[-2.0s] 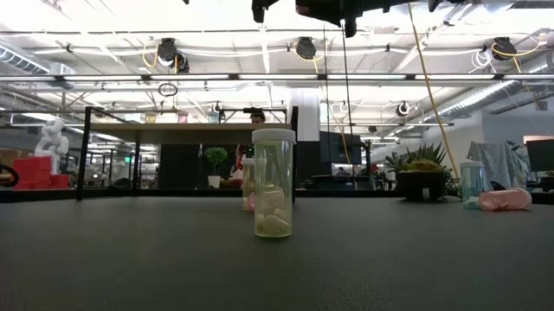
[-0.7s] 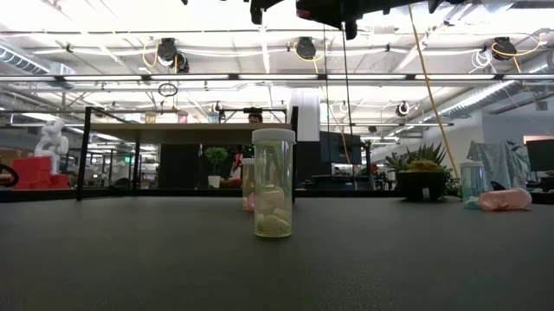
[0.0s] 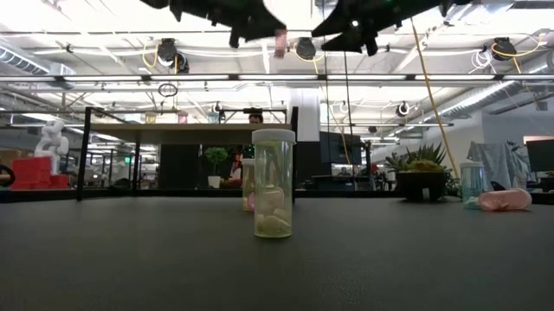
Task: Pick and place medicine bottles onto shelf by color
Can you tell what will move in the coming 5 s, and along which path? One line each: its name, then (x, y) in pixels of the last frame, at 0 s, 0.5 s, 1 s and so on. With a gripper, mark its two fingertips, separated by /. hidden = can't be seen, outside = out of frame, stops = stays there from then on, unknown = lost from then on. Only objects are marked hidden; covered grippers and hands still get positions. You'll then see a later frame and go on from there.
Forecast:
orange pill bottle: (280, 42) (252, 90) (247, 104) (243, 114) (242, 116) (241, 118) stops
left gripper: (277, 35)/(287, 28) (249, 82)/(259, 77) (244, 96)/(253, 91) (239, 106)/(249, 102) (239, 108)/(248, 103) (237, 111)/(247, 106) (236, 114)/(247, 109) (235, 116)/(247, 111) (235, 100)/(247, 93) (235, 79)/(248, 71) (214, 24)/(228, 19)
right gripper: (312, 34)/(321, 48) (327, 53)/(337, 65) (329, 56)/(337, 67) (330, 58)/(338, 70) (330, 59)/(337, 70) (331, 59)/(338, 70) (332, 60)/(339, 71) (332, 60)/(339, 72) (332, 59)/(339, 71) (332, 58)/(339, 71) (327, 35)/(330, 55)

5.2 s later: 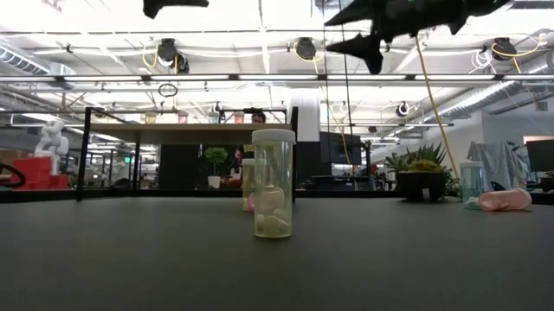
yellow pill bottle: (254, 184) (254, 184) (254, 184) (254, 184) (254, 184) (254, 184) (254, 184) (255, 182) (222, 112) (161, 83) (144, 107)
left gripper: (209, 4)/(222, 0) (177, 0)/(183, 0) (143, 25)/(147, 0) (183, 73)/(187, 54) (224, 120)/(227, 107) (256, 159)/(259, 152) (257, 164)/(259, 158) (257, 166)/(259, 160) (222, 100)/(230, 94) (159, 71)/(168, 67) (142, 98)/(153, 98)
right gripper: (325, 24)/(325, 48) (348, 0)/(346, 11) (364, 0)/(363, 16) (367, 6)/(367, 24) (370, 13)/(372, 32) (372, 18)/(376, 38) (373, 18)/(376, 38) (373, 17)/(376, 38) (369, 23)/(372, 41) (360, 37)/(364, 53) (357, 44)/(360, 59)

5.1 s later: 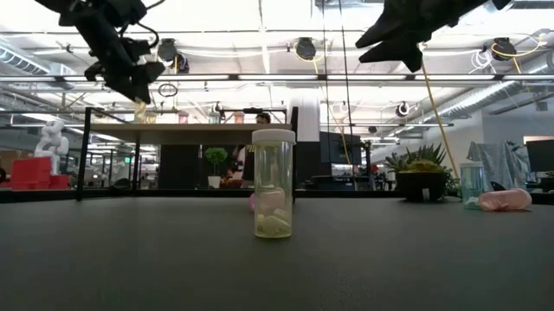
left gripper: (138, 103)/(150, 104) (137, 109)/(150, 111) (137, 109)/(151, 112) (138, 92)/(156, 92) (145, 56)/(156, 45) (134, 35)/(134, 6) outside outside outside outside outside
right gripper: (356, 45)/(359, 60) (356, 45)/(359, 60) (356, 45)/(359, 60) (355, 42)/(358, 57) (349, 26)/(351, 43) (349, 7)/(349, 29) (359, 7)/(358, 29) (364, 0)/(361, 21) (364, 0)/(361, 19) (364, 0)/(362, 16) (364, 0)/(362, 12)

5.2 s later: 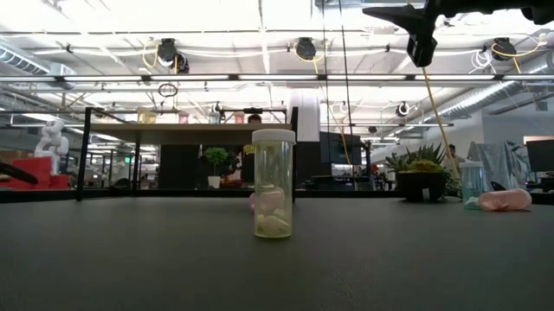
pink pill bottle: hidden (151, 73) (180, 92) (179, 109) (179, 117) stops
left gripper: outside (149, 63)/(156, 60) (175, 84)/(183, 83) (174, 103)/(183, 104) (174, 111)/(184, 114) (172, 99)/(185, 100) (171, 84)/(184, 81) outside outside (286, 43)/(309, 12) (353, 75)/(380, 48)
right gripper: (364, 0)/(363, 10) (358, 1)/(357, 23) (351, 22)/(349, 44) (349, 35)/(348, 56) (348, 41)/(348, 61) (351, 36)/(349, 56) (353, 29)/(351, 49) outside (385, 0)/(383, 4) (417, 15)/(415, 26) (471, 92)/(475, 97)

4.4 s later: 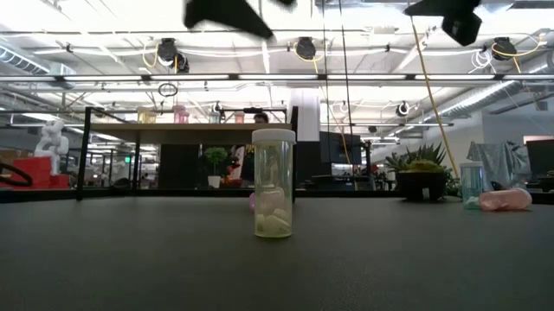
left gripper: (273, 37)/(295, 4) (340, 68)/(366, 41) (393, 91)/(421, 67) (395, 77)/(416, 52) (397, 63)/(411, 37) (401, 74)/(419, 51) (400, 84)/(424, 63) (363, 84)/(385, 69) (338, 88)/(358, 77) (335, 92)/(353, 83) (331, 97)/(348, 90)
right gripper: (406, 0)/(403, 12) (460, 77)/(463, 83) (504, 136)/(511, 138) (505, 125)/(515, 127) (507, 114)/(518, 117) (499, 132)/(509, 135) (481, 155)/(490, 159) (464, 162)/(471, 168) (456, 165)/(460, 169) (454, 172)/(460, 175) (458, 187)/(465, 191)

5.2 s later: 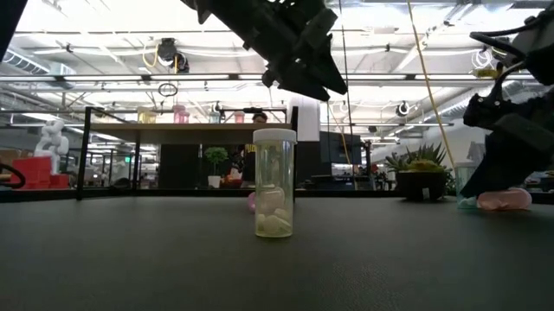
teal pill bottle: (467, 186) (466, 185) (426, 99) (388, 66) (356, 54) (329, 56) (302, 58) (255, 61) (223, 92) (211, 115) (214, 119)
left gripper: (329, 99)/(346, 92) (341, 85)/(359, 74) (368, 46)/(384, 21) (370, 40)/(386, 15) (358, 43)/(373, 22) (332, 46)/(345, 31) (306, 50)/(317, 40) (255, 52)/(264, 48) (220, 84)/(233, 79) (207, 106)/(219, 105) (209, 113)/(223, 113)
right gripper: (460, 193)/(467, 197) (455, 190)/(461, 195) (416, 106)/(422, 111) (378, 73)/(384, 78) (358, 58)/(363, 65) (363, 52)/(367, 62) (368, 46)/(372, 59) (378, 51)/(383, 66) (381, 66)/(387, 79) (379, 71)/(385, 85) (379, 72)/(385, 86)

